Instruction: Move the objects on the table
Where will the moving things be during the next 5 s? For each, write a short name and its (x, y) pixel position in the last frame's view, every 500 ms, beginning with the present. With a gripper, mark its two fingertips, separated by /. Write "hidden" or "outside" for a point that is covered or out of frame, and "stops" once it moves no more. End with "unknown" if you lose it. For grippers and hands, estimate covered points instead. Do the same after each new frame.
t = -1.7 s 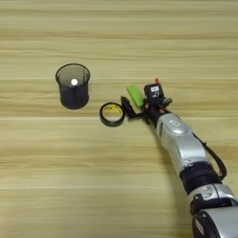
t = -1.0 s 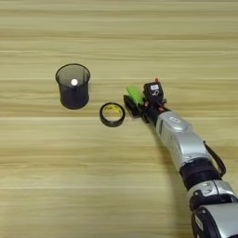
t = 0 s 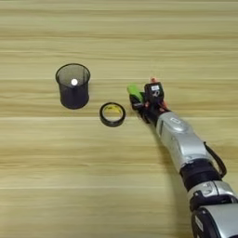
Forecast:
green rectangular eraser: (136, 95) (152, 94) (168, 93) (184, 92) stops
robot gripper: (130, 95)/(141, 92) (146, 93)/(158, 90) (162, 91)/(174, 89) (178, 89)/(190, 87) (178, 90)/(190, 89) (177, 89)/(190, 88) (172, 80)/(193, 79) (162, 82)/(187, 79) (148, 91)/(176, 87) (147, 97)/(174, 92) (147, 99)/(173, 94)

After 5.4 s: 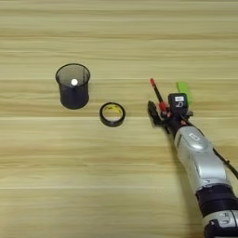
red and black marker pen: (160, 98) (159, 98) (157, 98) (161, 95) (182, 88) (195, 95) (203, 98) stops
robot gripper: (149, 100)/(170, 96) (152, 100)/(166, 97) (154, 100)/(160, 98) (158, 98)/(165, 96) (179, 92)/(186, 90) (192, 97)/(199, 96) (199, 100)/(206, 99) (195, 98)/(207, 97) (185, 89)/(208, 87) (149, 85)/(178, 79) (114, 99)/(141, 86)

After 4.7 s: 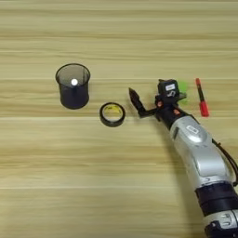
black tape roll with yellow core: (112, 115) (112, 115) (112, 115) (113, 114) (116, 112) (120, 111) (132, 115) (139, 124) stops
robot gripper: (129, 87)/(159, 79) (103, 107)/(128, 91) (101, 115)/(125, 98) (100, 120)/(123, 104) (104, 118)/(125, 103) (109, 116)/(128, 102) (120, 119)/(141, 106) (126, 128)/(148, 115) (126, 124)/(152, 111) (138, 106)/(168, 94) (162, 90)/(193, 82)

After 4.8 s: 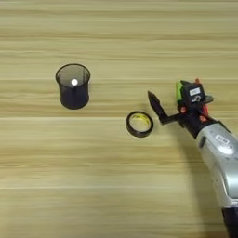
green rectangular eraser: (181, 92) (181, 92) (181, 92) (181, 92) (181, 92) (180, 92) (174, 91) (167, 89) (159, 88) (150, 87) (141, 87)
red and black marker pen: (202, 98) (202, 98) (202, 98) (200, 97) (199, 97) (195, 96) (185, 94) (175, 93) (166, 91) (157, 91) (148, 90)
robot gripper: (148, 91)/(181, 80) (182, 90)/(213, 84) (209, 90)/(236, 88) (206, 91)/(236, 88) (204, 92)/(234, 89) (200, 92)/(230, 88) (190, 90)/(219, 84) (179, 89)/(208, 81) (169, 87)/(198, 78) (160, 87)/(188, 77) (150, 86)/(178, 76)

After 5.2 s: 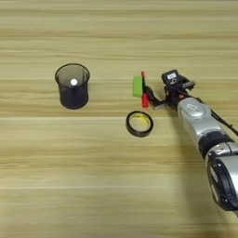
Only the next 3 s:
green rectangular eraser: (138, 86) (131, 87) (125, 87) stops
red and black marker pen: (144, 90) (137, 90) (132, 91) stops
black tape roll with yellow core: (139, 124) (139, 124) (139, 124) (139, 124) (139, 124) (135, 125) (132, 127)
robot gripper: (147, 86)/(174, 75) (139, 87)/(167, 75) (134, 87)/(161, 74) (137, 89)/(165, 76) (142, 96)/(170, 84) (129, 102)/(157, 88) (117, 108)/(145, 92)

